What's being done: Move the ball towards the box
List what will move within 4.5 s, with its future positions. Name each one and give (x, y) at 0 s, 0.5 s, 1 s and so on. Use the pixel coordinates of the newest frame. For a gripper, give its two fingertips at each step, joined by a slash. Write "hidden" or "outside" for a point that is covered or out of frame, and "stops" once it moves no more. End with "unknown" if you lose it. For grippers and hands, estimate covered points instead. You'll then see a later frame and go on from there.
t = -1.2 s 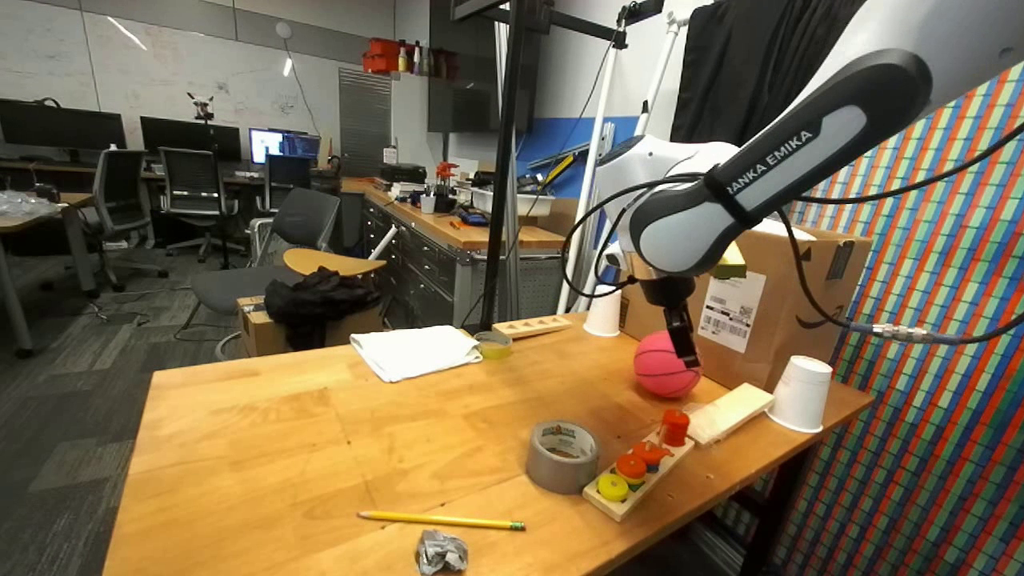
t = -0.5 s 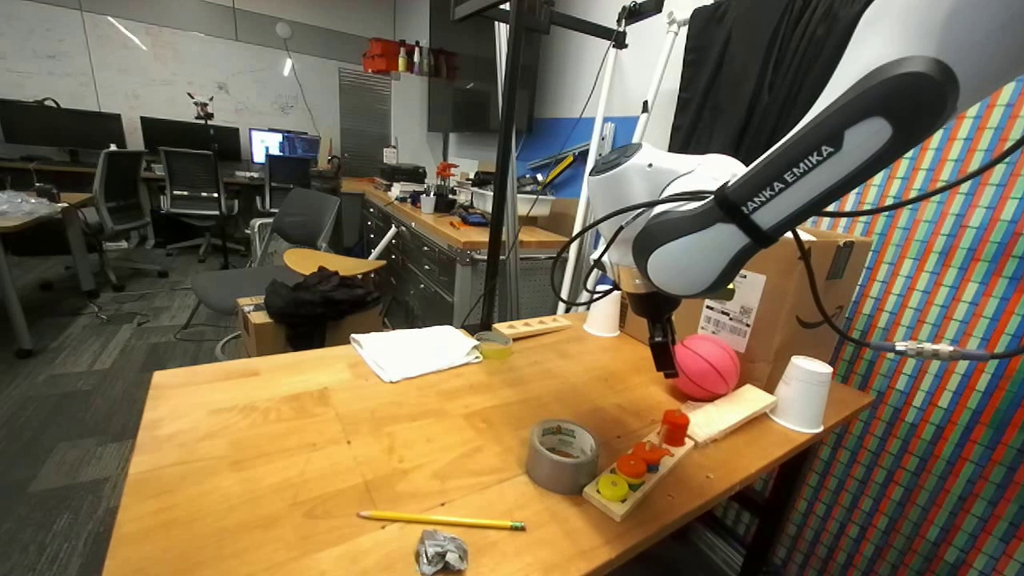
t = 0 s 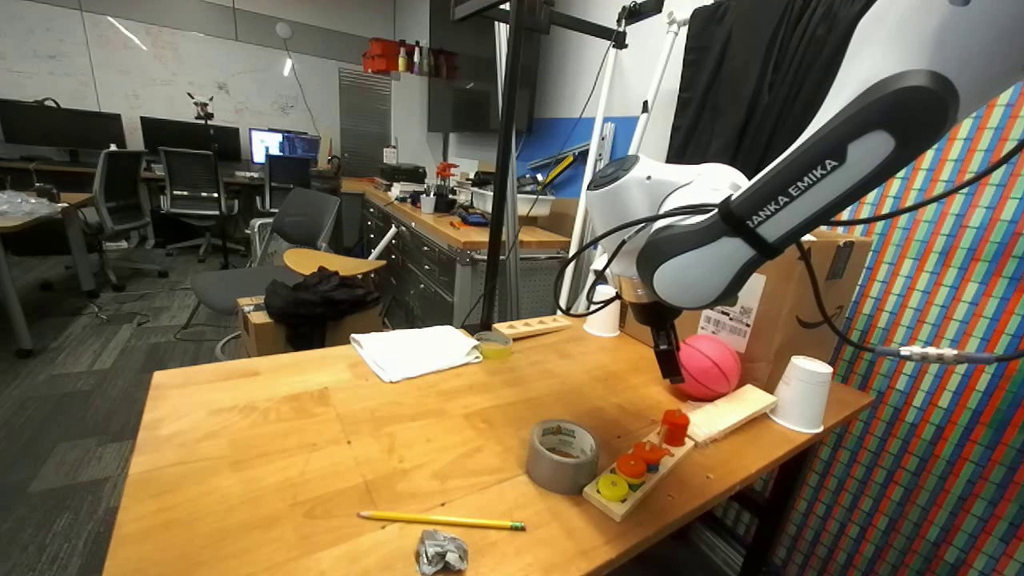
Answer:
gripper: (671, 338)/(677, 379) (671, 351)/(677, 391) (674, 374)/(675, 410) (679, 376)/(674, 408) (680, 360)/(668, 387) (680, 367)/(664, 392) (689, 373)/(672, 397) (695, 372)/(676, 396) (712, 340)/(693, 367) (719, 339)/(695, 364)

